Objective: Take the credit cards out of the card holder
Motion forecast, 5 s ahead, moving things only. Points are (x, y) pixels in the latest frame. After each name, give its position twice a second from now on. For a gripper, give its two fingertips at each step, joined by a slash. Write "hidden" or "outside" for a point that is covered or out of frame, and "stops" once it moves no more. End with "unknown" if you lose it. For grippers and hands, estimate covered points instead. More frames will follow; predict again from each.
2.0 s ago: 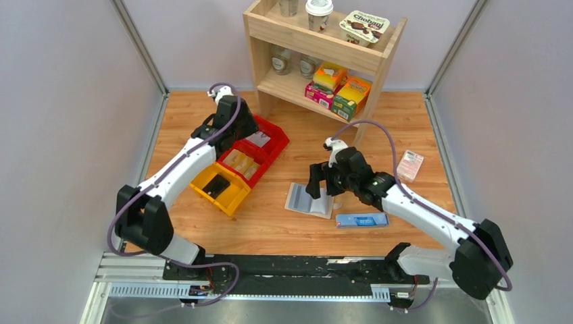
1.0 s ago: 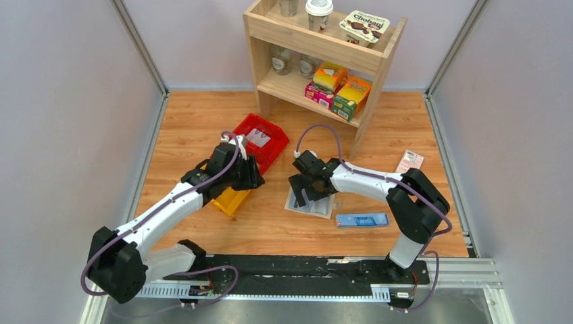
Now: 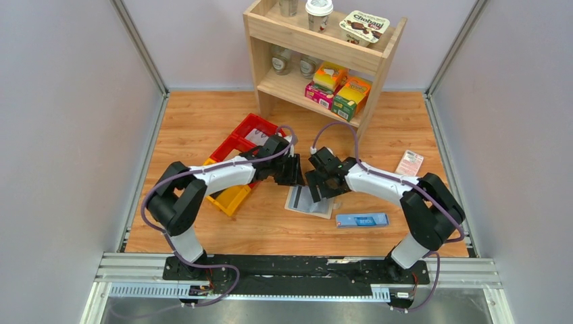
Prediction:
robot's left gripper: (297, 184)/(305, 184) (306, 191)/(314, 191) (319, 191)/(326, 192) (292, 186)/(298, 186) (296, 192)/(300, 192) (296, 193)/(299, 192) (294, 195)/(296, 195) stops
robot's right gripper: (318, 199)/(337, 192) (320, 192)/(340, 188) (325, 177)/(341, 177) (312, 185)/(316, 185) (311, 195)/(314, 197) (309, 193)/(310, 194) (308, 193)/(309, 193) (308, 195)/(308, 195) (314, 191)/(314, 191) (307, 196)/(310, 197) (307, 195)/(308, 195)

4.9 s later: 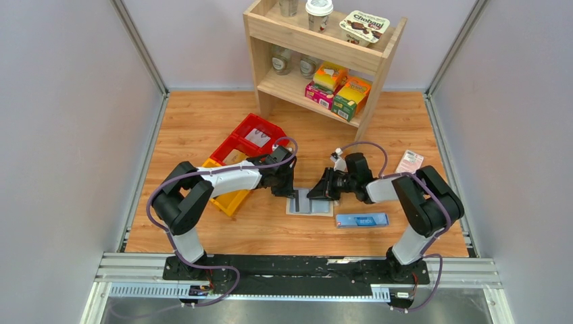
light grey credit card: (303, 201) (302, 201) (302, 200) (306, 200) (306, 200) (306, 200) (306, 200) (307, 200) (315, 197) (323, 194) (327, 186)
robot's left gripper: (293, 197)/(294, 197) (293, 197)/(294, 197) (292, 197)/(293, 197) (292, 198)/(292, 198) (292, 198)/(294, 198) (298, 198)/(300, 198) (299, 198)/(300, 198) (298, 198)/(299, 198) (299, 197)/(300, 197) (300, 197)/(300, 197) (292, 188)/(302, 188)
robot's right gripper: (307, 195)/(308, 196) (306, 195)/(306, 195) (303, 195)/(303, 195) (309, 194)/(309, 194) (309, 195)/(309, 195) (309, 195)/(309, 195) (305, 196)/(307, 197) (305, 196)/(306, 197) (312, 195)/(312, 195) (323, 193)/(323, 193) (327, 183)/(327, 183)

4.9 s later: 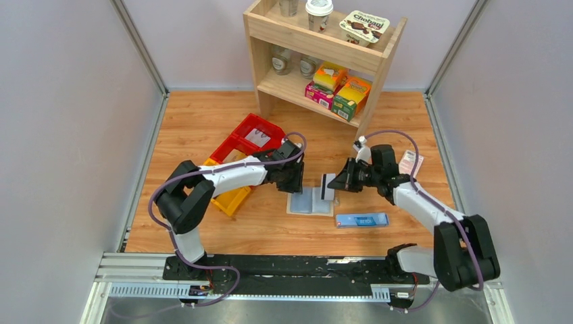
light grey credit card: (329, 187) (314, 180) (299, 176) (284, 174) (277, 171) (268, 161) (259, 144) (259, 136) stops
robot's left gripper: (294, 191)/(302, 191) (266, 162)/(285, 154) (264, 169)/(279, 156) (273, 174)/(281, 165) (278, 167)/(278, 167) (258, 152)/(258, 152) (252, 133)/(252, 133) (253, 125)/(254, 124) (244, 132)/(255, 122) (239, 130)/(254, 124) (242, 176)/(257, 174)
robot's right gripper: (328, 186)/(328, 186) (315, 182)/(315, 182) (290, 178)/(290, 178) (286, 175)/(287, 175) (281, 187)/(292, 173) (303, 181)/(328, 167) (313, 178)/(338, 171) (317, 177)/(343, 171) (314, 183)/(339, 176) (301, 195)/(323, 186) (293, 207)/(312, 196)

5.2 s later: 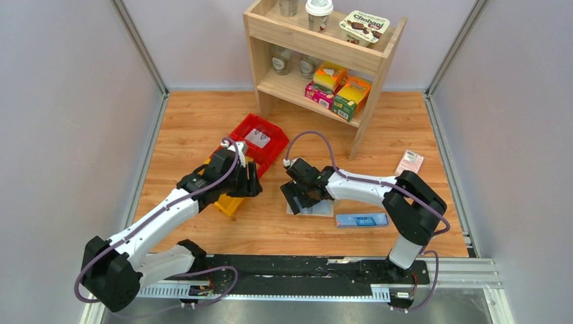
robot's left gripper: (247, 190)/(263, 189) (268, 197)/(283, 197) (291, 192)/(298, 192) (298, 193)/(303, 193) (301, 196)/(307, 196) (300, 195)/(306, 195) (278, 188)/(286, 186) (272, 191)/(280, 189) (279, 190)/(288, 188) (294, 191)/(299, 190) (298, 196)/(302, 195)
robot's right gripper: (295, 210)/(315, 199) (302, 206)/(314, 200) (309, 205)/(314, 203) (310, 204)/(314, 203) (318, 198)/(331, 196) (322, 187)/(340, 185) (298, 200)/(317, 192) (298, 205)/(317, 196) (301, 204)/(314, 197) (308, 200)/(314, 198) (313, 201)/(319, 198)

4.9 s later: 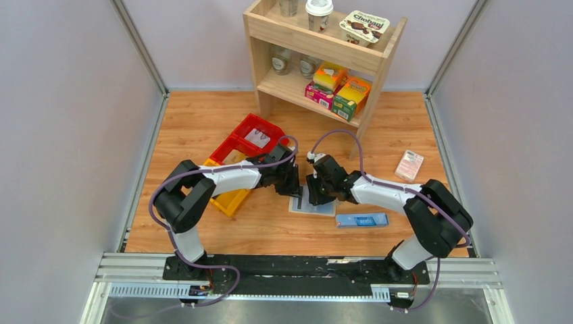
robot's right gripper: (311, 201)/(317, 199) (333, 197)/(343, 195) (314, 188)/(324, 186) (306, 192)/(314, 193) (303, 194)/(310, 195) (303, 191)/(304, 191) (302, 192)/(304, 193) (302, 192)/(302, 192) (311, 196)/(311, 196) (306, 194)/(310, 196) (304, 196)/(310, 198)

